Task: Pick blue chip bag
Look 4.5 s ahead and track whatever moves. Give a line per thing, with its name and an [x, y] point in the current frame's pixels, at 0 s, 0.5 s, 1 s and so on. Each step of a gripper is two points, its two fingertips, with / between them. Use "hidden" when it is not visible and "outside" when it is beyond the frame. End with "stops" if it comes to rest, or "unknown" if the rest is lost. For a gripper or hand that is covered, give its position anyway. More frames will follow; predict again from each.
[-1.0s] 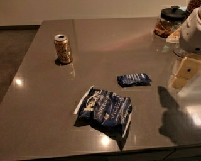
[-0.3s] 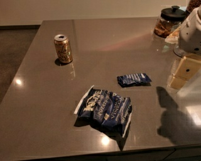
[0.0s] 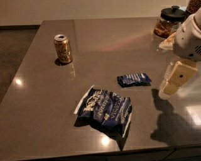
blue chip bag: [105, 109] [105, 109] [105, 109] [105, 109] [105, 109] [105, 110] [104, 111] [105, 108] [108, 96] [112, 84]
robot gripper: [162, 97]/[160, 46] [145, 112]/[144, 58] [128, 121]/[129, 67] [120, 126]/[123, 73] [117, 134]/[121, 82] [113, 138]/[118, 91] [112, 130]/[116, 97] [113, 115]/[116, 97] [117, 100]/[121, 86] [123, 87]/[127, 73]

